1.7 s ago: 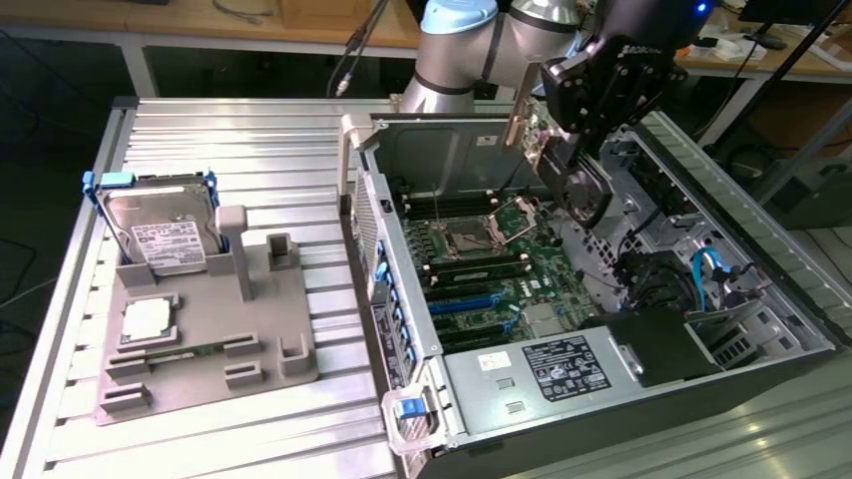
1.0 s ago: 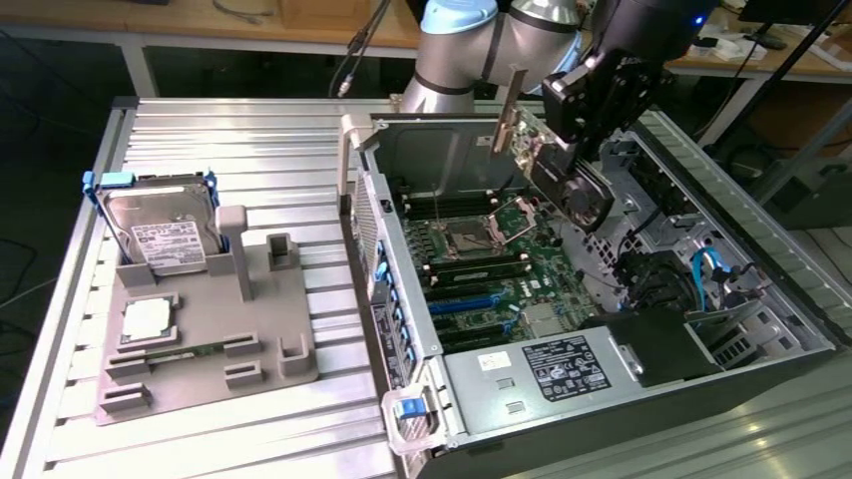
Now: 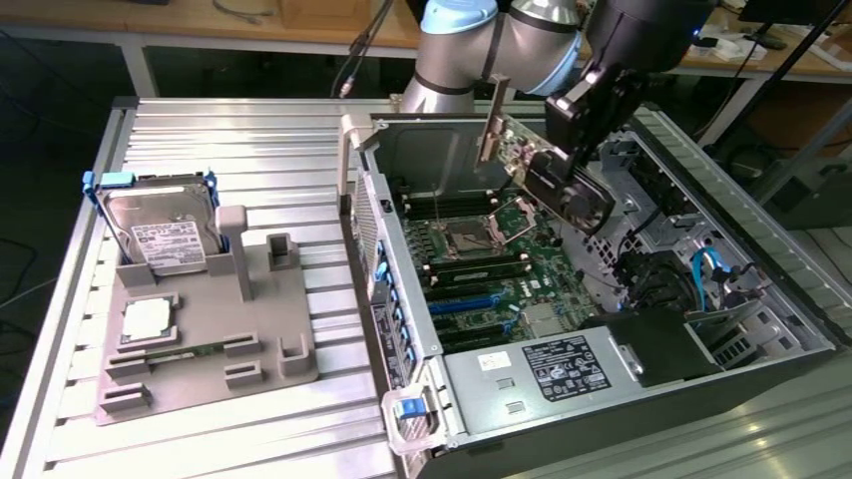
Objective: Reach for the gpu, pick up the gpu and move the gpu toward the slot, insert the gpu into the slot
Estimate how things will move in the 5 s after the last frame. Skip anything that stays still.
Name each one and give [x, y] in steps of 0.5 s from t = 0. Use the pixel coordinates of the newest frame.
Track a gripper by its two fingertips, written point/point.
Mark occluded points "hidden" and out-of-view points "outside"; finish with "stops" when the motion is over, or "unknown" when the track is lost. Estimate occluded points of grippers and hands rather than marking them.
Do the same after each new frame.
graphics card: [549, 172] [544, 176] [539, 180] [535, 185] [531, 190] [526, 195] [521, 202] [516, 208] [513, 213] [509, 220] [505, 226]
gripper: [570, 167]/[560, 173] [567, 170]/[558, 177] [563, 174]/[556, 182] [559, 179]/[553, 187] [556, 184]/[551, 193] [552, 188]/[548, 198] [548, 193]/[546, 203] [544, 198]/[543, 209] [540, 204]/[541, 215] [536, 209]/[538, 220] [532, 215]/[535, 227]

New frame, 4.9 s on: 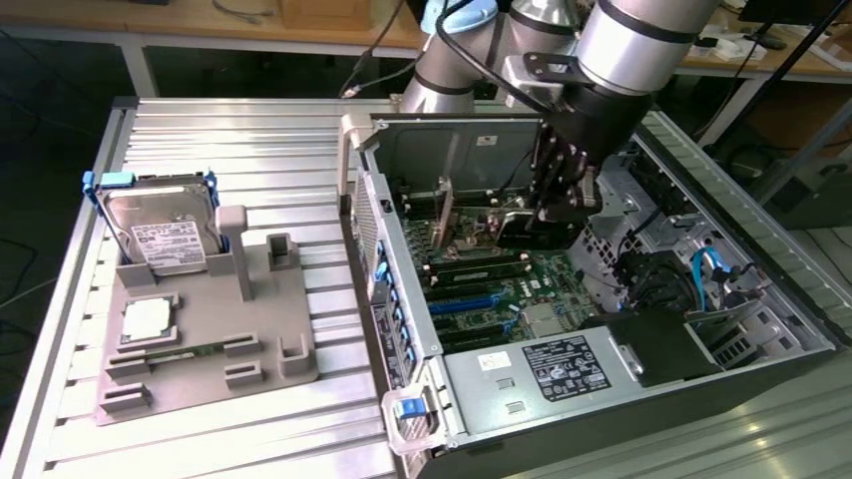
graphics card: [506, 225] [502, 232] [497, 239] [495, 243] [493, 244] [491, 247] [488, 251] [485, 256] [482, 260] [479, 264] [476, 270]
gripper: [533, 214]/[536, 225] [528, 219]/[533, 231] [523, 226]/[528, 238] [519, 230]/[524, 241] [519, 230]/[524, 241] [517, 232]/[523, 244] [511, 238]/[516, 250] [506, 241]/[512, 253] [505, 244]/[510, 256] [501, 249]/[506, 261] [497, 253]/[503, 265]

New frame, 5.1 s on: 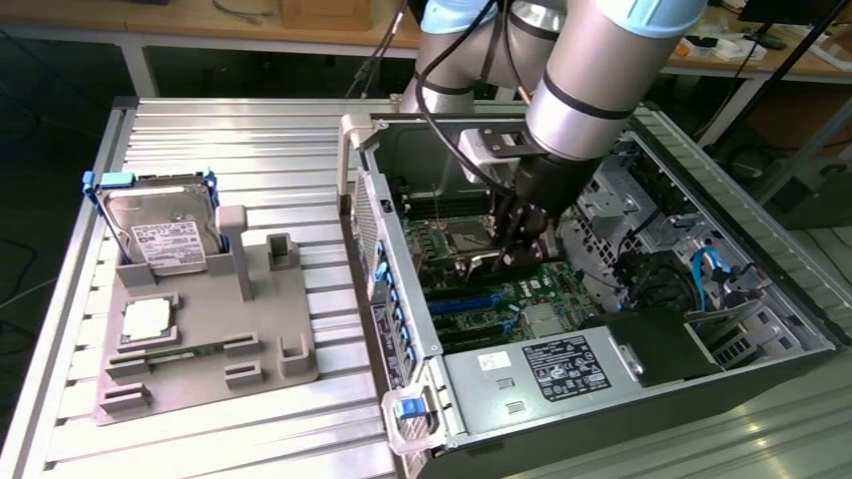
gripper: [496, 254]/[501, 266] [494, 265]/[499, 277] [485, 267]/[490, 280] stops

